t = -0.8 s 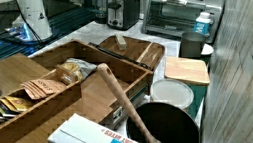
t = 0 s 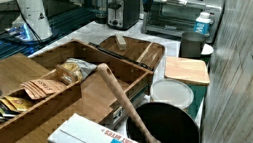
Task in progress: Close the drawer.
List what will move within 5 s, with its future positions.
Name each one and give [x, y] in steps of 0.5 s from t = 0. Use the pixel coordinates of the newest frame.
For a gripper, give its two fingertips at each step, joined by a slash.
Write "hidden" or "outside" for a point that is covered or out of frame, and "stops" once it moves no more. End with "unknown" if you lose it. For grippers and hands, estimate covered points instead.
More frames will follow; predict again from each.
wooden drawer with black handle: [95, 73] [95, 73] [95, 73] [93, 74] [90, 75] [76, 85] [53, 102] [48, 105] [46, 106] stops
black robot gripper: [145, 12]/[147, 13] [139, 32]/[141, 33] [132, 52]/[134, 53] [126, 61]/[129, 62] [122, 61]/[124, 62] [107, 70]/[110, 71] [87, 84]/[90, 85] [83, 86]/[86, 88] [81, 88]/[84, 90] stops

